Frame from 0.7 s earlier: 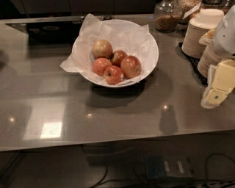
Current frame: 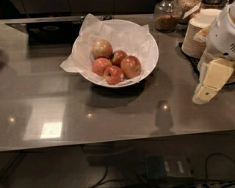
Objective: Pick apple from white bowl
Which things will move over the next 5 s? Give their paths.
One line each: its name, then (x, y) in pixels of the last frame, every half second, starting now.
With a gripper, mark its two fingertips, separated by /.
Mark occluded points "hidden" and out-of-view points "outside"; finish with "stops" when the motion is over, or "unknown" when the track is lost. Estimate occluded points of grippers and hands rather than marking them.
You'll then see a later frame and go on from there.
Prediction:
robot gripper with cream fingers: (197, 101)/(194, 38) (187, 95)/(186, 34) (177, 89)/(177, 29) (165, 82)/(167, 27) (151, 72)/(152, 29) (144, 61)/(145, 37) (143, 63)/(143, 33) (141, 67)/(141, 30) (136, 66)/(138, 35) (133, 67)/(134, 40) (130, 70)/(130, 44)

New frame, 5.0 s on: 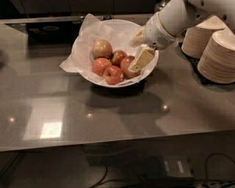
large red apple: (131, 67) (131, 67) (131, 67) (131, 67) (130, 67) (130, 66) (130, 66) (132, 62) (139, 54) (141, 47) (135, 40)
red apple with sticker: (114, 75) (114, 75) (114, 75) (114, 75) (114, 75) (114, 75) (114, 75) (115, 75) (119, 75) stops
robot gripper with cream fingers: (130, 70)/(130, 44) (129, 73)/(129, 48) (129, 75)/(129, 51) (128, 77)/(129, 54) (128, 78)/(129, 56) (128, 78)/(130, 57) (128, 77)/(130, 57) (130, 74)/(133, 53) (137, 66)/(139, 44) (140, 62)/(140, 37) (137, 56)/(134, 28)

